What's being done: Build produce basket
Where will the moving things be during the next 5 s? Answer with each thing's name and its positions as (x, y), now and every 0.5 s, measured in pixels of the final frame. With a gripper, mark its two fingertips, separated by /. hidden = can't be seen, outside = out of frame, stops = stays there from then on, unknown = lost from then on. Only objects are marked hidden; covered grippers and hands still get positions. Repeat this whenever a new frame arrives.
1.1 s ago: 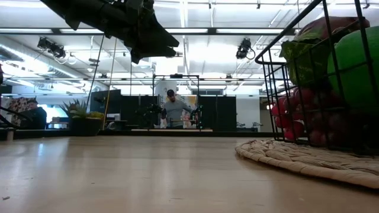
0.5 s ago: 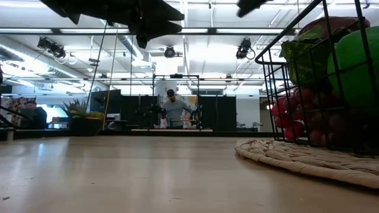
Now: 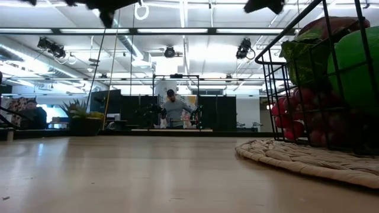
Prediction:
robot's left gripper: (142, 0)/outside (105, 22)/(105, 22) (98, 34)/(98, 34) (98, 42)/(98, 42) (98, 46)/(98, 46) (99, 46)/(98, 45) (98, 46)/(98, 45) (98, 46)/(98, 45) (99, 47)/(98, 45) (99, 49)/(98, 48) (99, 50)/(98, 49)
robot's right gripper: (245, 11)/(245, 12) (281, 34)/(281, 35) (298, 36)/(298, 36) (293, 58)/(293, 58) (292, 62)/(291, 62) stops

